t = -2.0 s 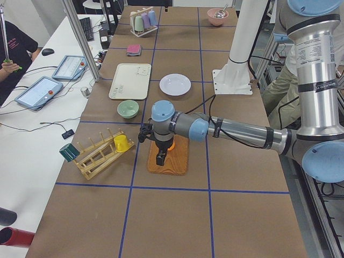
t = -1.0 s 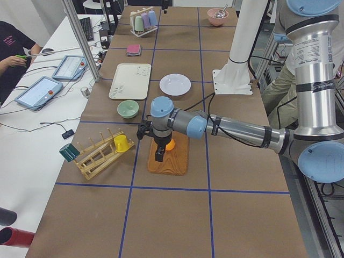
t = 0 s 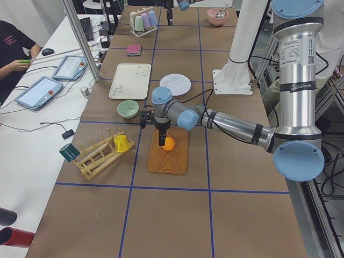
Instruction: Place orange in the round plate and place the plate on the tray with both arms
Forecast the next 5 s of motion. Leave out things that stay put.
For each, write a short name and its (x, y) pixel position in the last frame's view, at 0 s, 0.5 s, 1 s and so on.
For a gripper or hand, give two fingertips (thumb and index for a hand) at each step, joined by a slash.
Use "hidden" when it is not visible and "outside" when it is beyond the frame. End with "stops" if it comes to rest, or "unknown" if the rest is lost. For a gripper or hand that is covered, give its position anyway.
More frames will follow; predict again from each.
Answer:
orange: (168, 144) (168, 144) (168, 144) (168, 144) (168, 143) (168, 143) (168, 141) (165, 119) (165, 101) (169, 90) (173, 80)
left gripper: (162, 146)/(162, 142) (161, 144)/(162, 141) (161, 144)/(162, 141) (161, 146)/(162, 143) (162, 147)/(163, 143) (165, 148)/(166, 142) (168, 148)/(169, 140) (167, 125)/(167, 117) (167, 107)/(167, 99) (171, 95)/(171, 88) (175, 85)/(175, 78)
right gripper: (170, 25)/(170, 23) (171, 42)/(171, 39) (172, 50)/(172, 48) (173, 53)/(173, 50) (174, 55)/(174, 52) (175, 56)/(175, 53) (175, 57)/(176, 54) (180, 64)/(181, 62) (183, 70)/(184, 67) (182, 72)/(183, 69) (182, 73)/(182, 71)
person's hand: (26, 61)/(30, 65) (15, 61)/(19, 65) (14, 63)/(18, 67) (21, 67)/(24, 70) (25, 69)/(28, 71) stops

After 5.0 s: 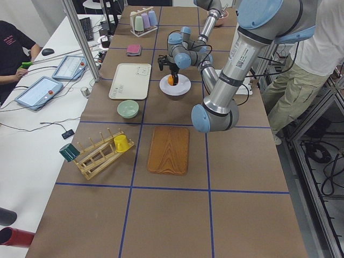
orange: (173, 80) (173, 81) (173, 81) (174, 84) (173, 90) (170, 89) (167, 87) (163, 86) (152, 84) (141, 83) (134, 82)
round white plate: (175, 84) (175, 85) (175, 85) (175, 86) (175, 86) (171, 85) (168, 84) (164, 82) (155, 81) (144, 80) (138, 79)
left gripper: (175, 85)/(175, 78) (174, 85)/(174, 78) (173, 84)/(174, 78) (171, 84)/(172, 79) (169, 86)/(169, 81) (165, 89)/(166, 85) (161, 92)/(162, 88) (157, 95)/(158, 92) (151, 102)/(152, 98) (144, 109)/(145, 105) (139, 113)/(141, 109)
right gripper: (182, 73)/(182, 70) (181, 74)/(181, 72) (180, 75)/(181, 73) (179, 76)/(180, 74) (178, 76)/(179, 74) (176, 75)/(176, 73) (173, 73)/(173, 71) (170, 72)/(171, 69) (162, 71)/(162, 68) (153, 69)/(152, 67) (148, 67)/(147, 64)

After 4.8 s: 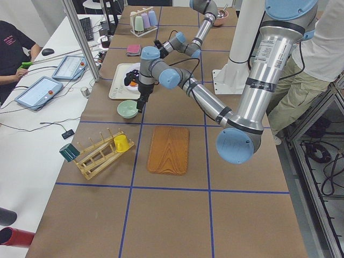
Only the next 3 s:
left gripper: (139, 113)/(141, 109) (139, 113)/(140, 109) (139, 113)/(140, 109) (138, 113)/(140, 110) (144, 123)/(145, 119) (150, 133)/(152, 129) (156, 142)/(158, 139)
right gripper: (147, 69)/(146, 67) (150, 63)/(149, 61) (152, 57)/(151, 55) (155, 51)/(153, 49) (156, 39)/(156, 37) (158, 27)/(158, 24) (160, 15)/(160, 12)

